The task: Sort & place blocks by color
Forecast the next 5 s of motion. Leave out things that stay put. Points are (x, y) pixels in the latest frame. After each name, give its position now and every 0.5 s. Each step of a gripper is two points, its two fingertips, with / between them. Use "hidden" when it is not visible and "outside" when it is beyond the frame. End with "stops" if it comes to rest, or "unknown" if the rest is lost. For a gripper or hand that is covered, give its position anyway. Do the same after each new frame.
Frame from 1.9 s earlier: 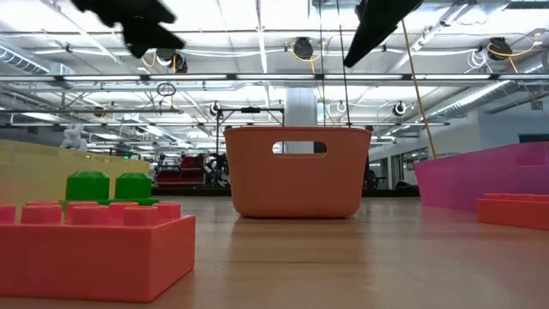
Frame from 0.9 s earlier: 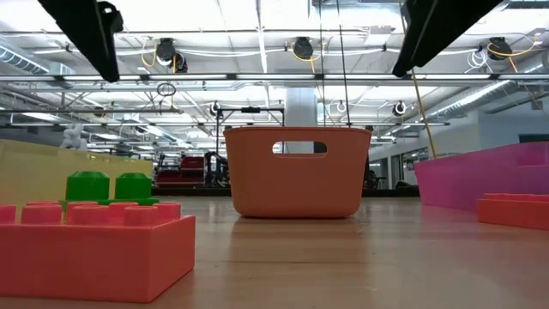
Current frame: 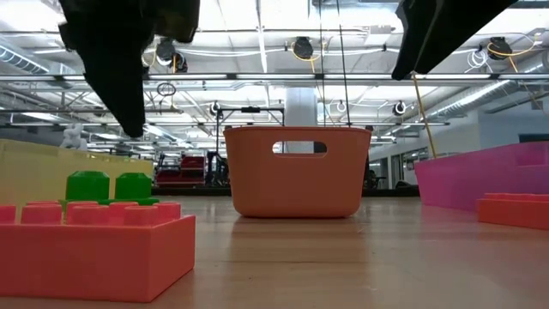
green block: (109, 203) (109, 203) (109, 203) (114, 195) (145, 159) (184, 128) (235, 106) (264, 100) (261, 104) hidden hidden
robot's left gripper: (141, 139)/(142, 129) (123, 176)/(125, 171) (125, 176)/(130, 162) (109, 218)/(102, 227) (129, 211)/(121, 215) (203, 113)/(201, 107) (260, 82)/(262, 73) (268, 118)/(272, 113) (265, 119)/(272, 106) (263, 119)/(269, 106) (248, 49)/(239, 13)
robot's right gripper: (417, 72)/(399, 76) (410, 76)/(393, 79) (411, 77)/(394, 79) (412, 77)/(395, 79) (402, 77)/(387, 78) (396, 78)/(383, 79) (393, 78)/(380, 79) (394, 78)/(380, 79) (393, 78)/(380, 79) (394, 78)/(380, 79) (452, 81)/(439, 96)

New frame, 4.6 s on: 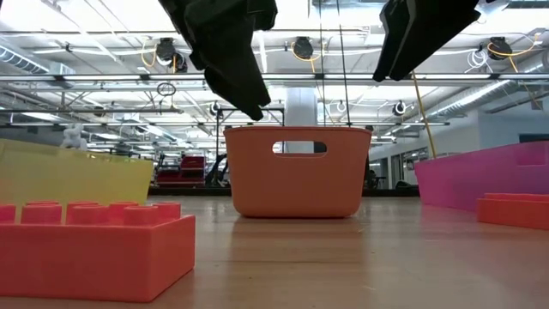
red block: (518, 211) (518, 211) (518, 211) (518, 211) (518, 211) (518, 211) (518, 211) (499, 197) (415, 125) (328, 62) (266, 42)
robot's left gripper: (262, 118)/(268, 104) (251, 38)/outside (274, 27)/outside (281, 18)/outside (283, 14)/outside (278, 21)/outside (279, 21)/outside (278, 29)/outside (251, 49)/(238, 12) (221, 28)/outside (229, 12)/(200, 22)
robot's right gripper: (394, 78)/(380, 79) (471, 82)/(458, 100) (545, 71)/(547, 94) outside outside outside outside (528, 207)/(538, 207) (484, 185)/(482, 190) (325, 44)/(326, 60) (266, 40)/(267, 55)

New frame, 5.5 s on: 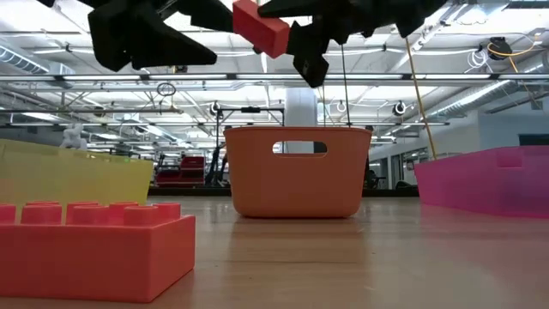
red block: (261, 28) (242, 50) (242, 48) (243, 49) (227, 68) (174, 97) (104, 110) (81, 149) (88, 197) stops
robot's left gripper: (246, 27)/(218, 59) (248, 16)/(220, 42) (248, 30)/(232, 45) (242, 34)/(236, 40) (227, 48)/(219, 55) (181, 76)/(173, 81) (108, 100)/(106, 103) (88, 123)/(86, 130) (86, 127)/(82, 135) (148, 58)/(113, 25) (172, 18)/outside
robot's right gripper: (266, 17)/(264, 38) (249, 40)/(248, 60) (248, 38)/(247, 58) (249, 34)/(247, 58) (250, 33)/(246, 56) (249, 9)/(242, 33) (249, 6)/(242, 29) outside/(249, 1) outside (278, 1)/(274, 15) (280, 28)/(281, 39)

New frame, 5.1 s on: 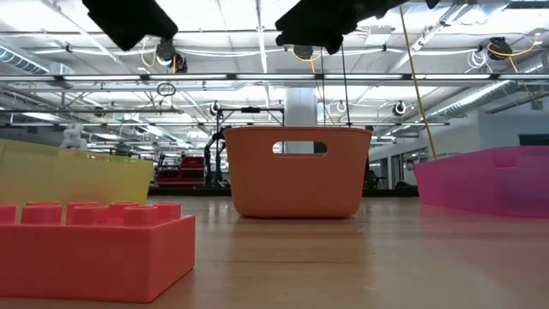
red block: (91, 251) (91, 251) (91, 251) (91, 251) (99, 192) (106, 114) (83, 76) (35, 146) (33, 184) (13, 195) (13, 195)
robot's left gripper: (173, 27)/outside outside (146, 168)/(51, 167) (149, 198)/outside (158, 246)/(122, 265) (112, 113)/(98, 106) (74, 81)/(74, 84) (25, 137)/(26, 145) (18, 142)/(19, 150) (31, 96)/(28, 75) outside
robot's right gripper: (281, 28)/(282, 40) (338, 38)/(332, 58) (366, 10)/(356, 39) (372, 5)/(360, 35) (372, 6)/(360, 35) (373, 7)/(361, 36) (374, 6)/(362, 36) (377, 4)/(364, 34) (377, 5)/(364, 34) (382, 15)/(368, 43) (382, 16)/(369, 44)

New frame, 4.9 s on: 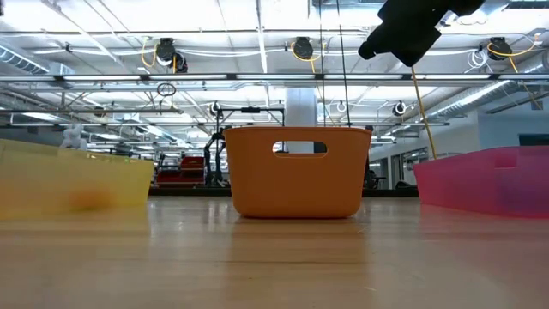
blue block: hidden hidden hidden hidden hidden hidden hidden (195, 55) (259, 37) (291, 33) (301, 54)
robot's left gripper: outside outside outside outside outside outside outside (192, 75)/(191, 69) (269, 53)/(270, 41) (306, 51)/(309, 32) (310, 46)/(312, 26)
robot's right gripper: (382, 16)/(369, 44) (382, 16)/(369, 44) (372, 25)/(360, 49) (369, 27)/(358, 50) (370, 26)/(358, 50) (370, 26)/(359, 50) (347, 24)/(341, 44) outside outside (328, 24)/(314, 9) (322, 30)/(301, 9)

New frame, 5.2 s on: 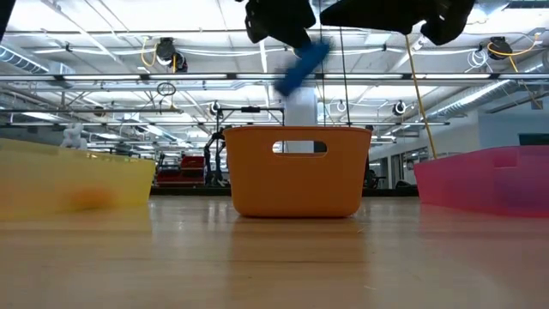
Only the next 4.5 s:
robot's left gripper: (310, 47)/(313, 26) (291, 54)/(291, 52) (277, 106)/(277, 97) (276, 159)/(271, 149) (277, 204)/(275, 205) (278, 194)/(278, 197) (278, 192)/(278, 192) (274, 193)/(274, 193) (281, 192)/(281, 193) (276, 182)/(272, 185)
robot's right gripper: (322, 18)/outside (331, 32)/(307, 11) (328, 36)/(323, 15) outside outside stops

